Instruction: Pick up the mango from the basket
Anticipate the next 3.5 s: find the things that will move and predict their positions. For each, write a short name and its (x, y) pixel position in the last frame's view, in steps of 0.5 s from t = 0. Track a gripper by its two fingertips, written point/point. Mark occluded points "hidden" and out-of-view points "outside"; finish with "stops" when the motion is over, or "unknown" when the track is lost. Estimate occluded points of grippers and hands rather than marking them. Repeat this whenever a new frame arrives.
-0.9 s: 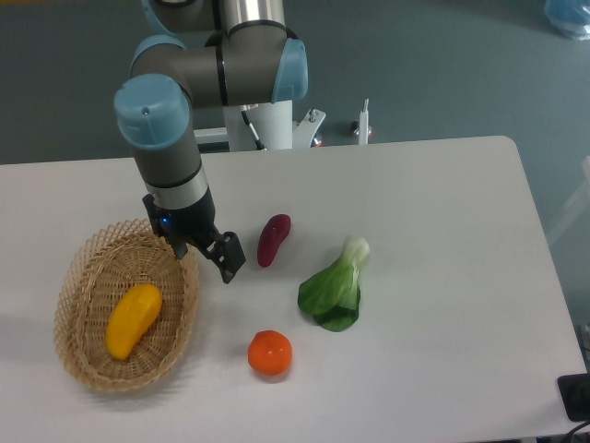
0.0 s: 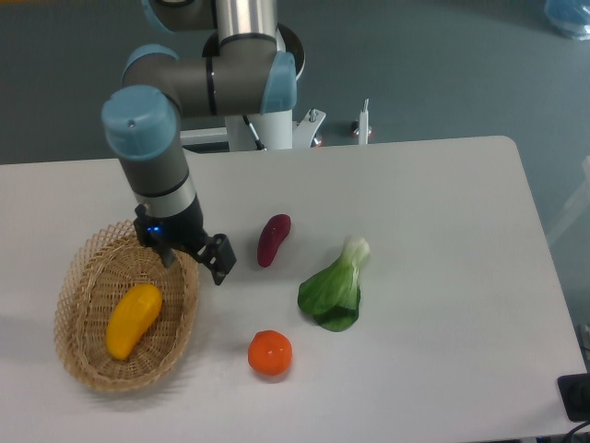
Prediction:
yellow mango: (133, 320) (133, 320) (133, 320) (133, 320) (132, 321) (134, 321) (181, 316) (293, 289)
gripper: (224, 279)/(176, 262) (174, 302)/(127, 289) (153, 307)/(109, 292) (155, 315)/(111, 301) (151, 318)/(118, 306) (147, 318)/(121, 308) (192, 307)/(163, 297) (326, 277)/(295, 266)

